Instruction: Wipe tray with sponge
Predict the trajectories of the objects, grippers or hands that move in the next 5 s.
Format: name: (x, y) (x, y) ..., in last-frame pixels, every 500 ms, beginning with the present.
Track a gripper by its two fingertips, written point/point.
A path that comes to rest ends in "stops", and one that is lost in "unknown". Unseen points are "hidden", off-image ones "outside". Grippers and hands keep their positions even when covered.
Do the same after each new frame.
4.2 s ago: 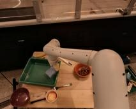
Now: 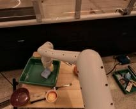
robot's right gripper: (48, 70)/(47, 70) (46, 70)/(45, 69) (48, 72)/(47, 72) (49, 70)/(49, 70) (45, 72)/(44, 71) (50, 71)/(49, 71) (47, 70)/(46, 69) (46, 72)/(45, 72) (47, 73)/(47, 72) stops

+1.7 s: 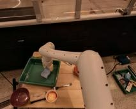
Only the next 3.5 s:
robot's right gripper: (47, 70)/(46, 70) (47, 72)/(46, 72) (50, 70)/(49, 70) (46, 70)/(45, 70) (47, 72)/(46, 72) stops

